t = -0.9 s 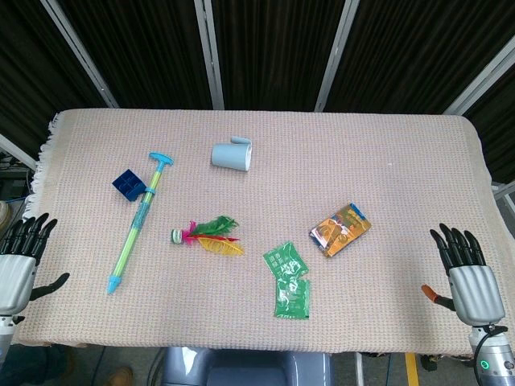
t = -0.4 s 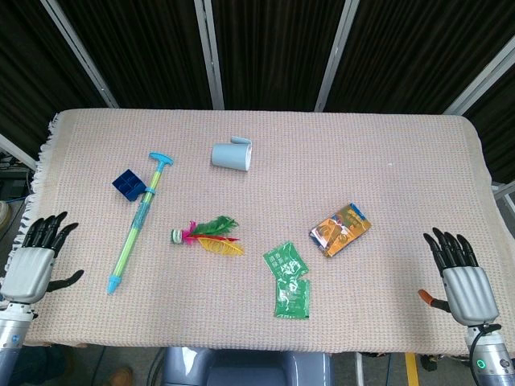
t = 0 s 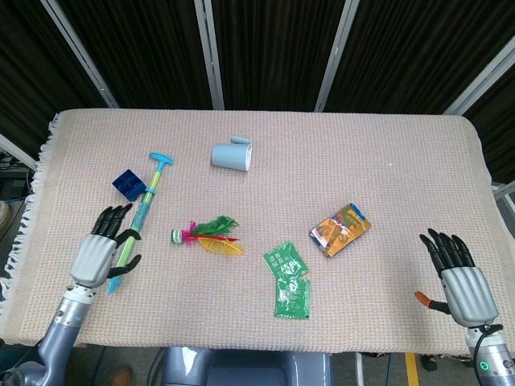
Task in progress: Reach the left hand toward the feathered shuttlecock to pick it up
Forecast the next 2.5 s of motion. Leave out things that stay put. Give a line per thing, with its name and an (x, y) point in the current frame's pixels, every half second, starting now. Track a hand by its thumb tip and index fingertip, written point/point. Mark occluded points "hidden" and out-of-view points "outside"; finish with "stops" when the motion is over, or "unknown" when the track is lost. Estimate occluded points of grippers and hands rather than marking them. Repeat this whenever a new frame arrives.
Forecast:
colorful feathered shuttlecock: (208, 236) (208, 236) (208, 236) (207, 236) (194, 234) (163, 233)
left robot hand: (140, 257)/(139, 238) (192, 250)/(194, 228) (214, 245)/(218, 226) (225, 245)/(228, 232) (208, 239)/(207, 234) (163, 244)/(161, 240)
right robot hand: (416, 294)/(421, 236) (417, 289)/(422, 229) (422, 292)/(430, 232) (425, 295)/(432, 234) (420, 296)/(425, 236) (407, 295)/(410, 237)

